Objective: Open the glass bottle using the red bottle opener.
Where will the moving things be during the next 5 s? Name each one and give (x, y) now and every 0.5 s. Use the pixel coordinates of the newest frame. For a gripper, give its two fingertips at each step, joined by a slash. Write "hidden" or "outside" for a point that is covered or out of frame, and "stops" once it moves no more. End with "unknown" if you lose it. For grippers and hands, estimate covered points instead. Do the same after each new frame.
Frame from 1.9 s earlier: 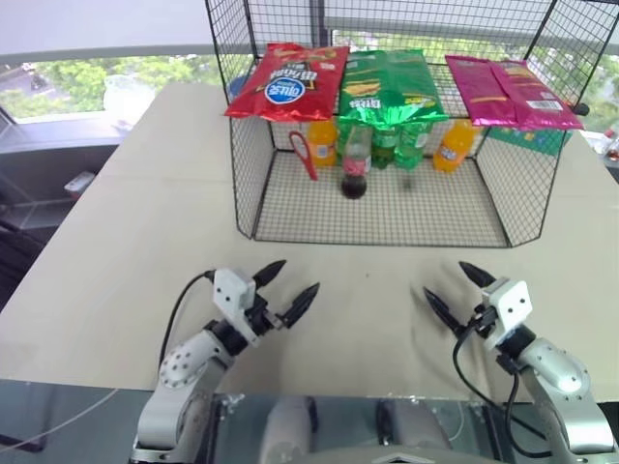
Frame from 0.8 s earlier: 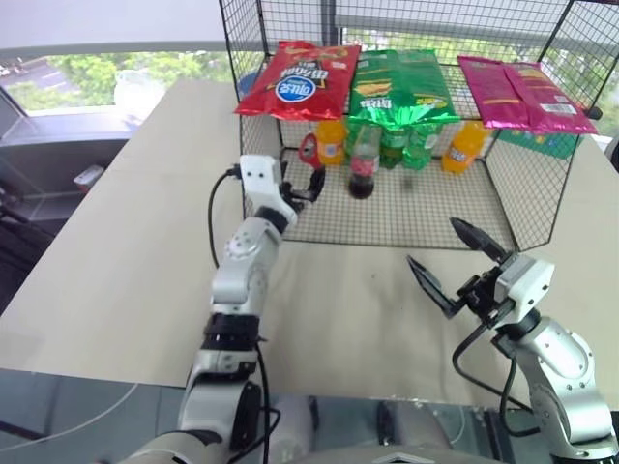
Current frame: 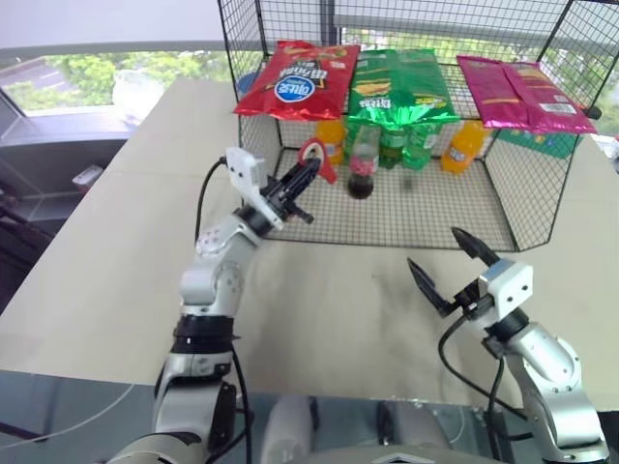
red bottle opener: (317, 160) (349, 199) (360, 231) (363, 236) (362, 238) (361, 246) (363, 250) (376, 249) (400, 249) (406, 248) (407, 246)
left gripper: (313, 160)/(320, 161) (344, 196)/(351, 200) (361, 224)/(367, 229) (363, 229)/(369, 235) (361, 230)/(367, 236) (360, 236)/(365, 242) (362, 241)/(368, 247) (352, 218)/(365, 227) (319, 164)/(350, 180) (332, 156)/(365, 172) (351, 156)/(382, 170)
right gripper: (407, 258)/(451, 227) (367, 247)/(392, 215) (350, 251)/(364, 231) (347, 269)/(362, 244) (348, 270)/(359, 250) (347, 266)/(355, 251) (349, 264)/(355, 252) (360, 261)/(367, 251) (386, 258)/(392, 250) (392, 255)/(399, 249) (393, 254)/(399, 247)

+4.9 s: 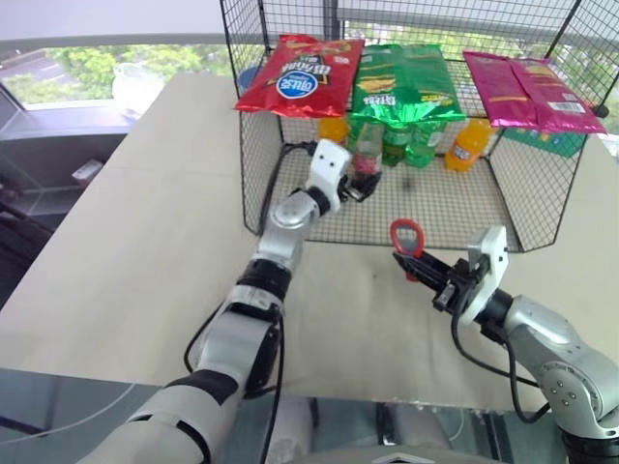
red bottle opener: (407, 246) (407, 246) (408, 246) (425, 248) (442, 250) (443, 251) (441, 251) (427, 242) (410, 229) stops
glass cola bottle: (368, 159) (368, 159) (370, 161) (363, 202) (355, 243) (356, 257) (355, 256) (355, 255) (355, 256) (356, 255) (361, 252)
red metal bottle cap: hidden hidden hidden hidden (356, 210) (363, 221) (361, 219) (361, 218) (359, 221) (361, 219) (371, 214)
left gripper: (349, 157)/(381, 172) (357, 152)/(387, 162) (362, 156)/(385, 164) (356, 189)/(378, 209) (350, 222)/(371, 253) (355, 221)/(374, 259) (362, 217)/(378, 245) (359, 217)/(377, 250) (353, 218)/(373, 261) (353, 224)/(370, 260) (361, 219)/(374, 244)
right gripper: (393, 254)/(399, 247) (393, 253)/(399, 246) (394, 252)/(400, 246) (410, 254)/(417, 247) (426, 256)/(434, 248) (428, 256)/(435, 249) (425, 257)/(433, 249) (411, 248)/(419, 241) (395, 237)/(403, 229) stops

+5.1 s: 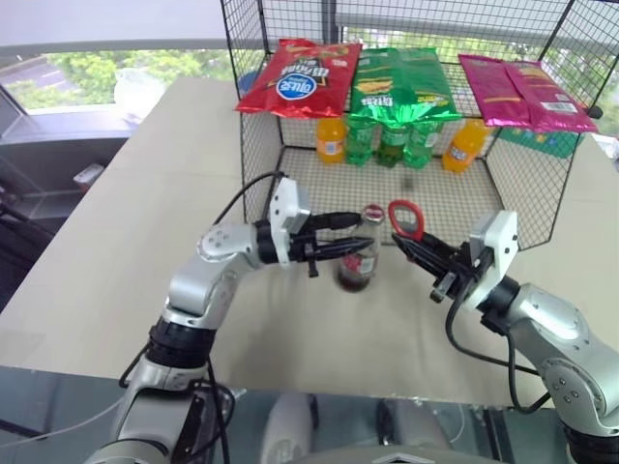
red bottle opener: (407, 227) (405, 229) (405, 229) (404, 228) (405, 228) (401, 232) (393, 227) (378, 238) (370, 231) (400, 195) (443, 246)
glass cola bottle: (362, 251) (355, 255) (355, 265) (355, 264) (357, 265) (358, 265) (358, 266) stops
red metal bottle cap: (373, 213) (360, 220) (356, 228) (355, 227) (360, 231) (364, 230) (364, 229) (358, 232) (355, 231) hidden hidden
left gripper: (363, 218)/(374, 241) (371, 208)/(386, 256) (382, 221)/(390, 244) (381, 220)/(388, 243) (371, 218)/(385, 257) (367, 223)/(380, 254) (364, 228)/(376, 249) (357, 232)/(368, 254) (353, 232)/(365, 253) (354, 230)/(367, 251) (357, 229)/(371, 250)
right gripper: (392, 235)/(400, 227) (389, 237)/(399, 229) (389, 236)/(399, 228) (389, 235)/(398, 227) (389, 235)/(398, 228) (386, 240)/(396, 232) (380, 232)/(389, 222) (369, 234)/(374, 222) (366, 222)/(368, 211) (395, 186)/(399, 176) (432, 251)/(442, 243)

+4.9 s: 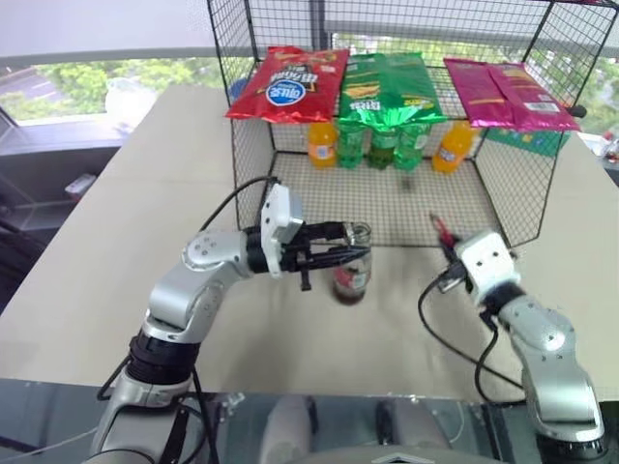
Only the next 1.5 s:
red bottle opener: (448, 237) (423, 282) stops
red metal bottle cap: hidden hidden (306, 291) (290, 295)
left gripper: (357, 228)/(370, 249) (358, 231)/(372, 251) (350, 220)/(366, 260) (332, 207)/(350, 251)
right gripper: (440, 241)/(449, 233) (400, 291)/(415, 282) (399, 265)/(430, 246) (400, 253)/(437, 229)

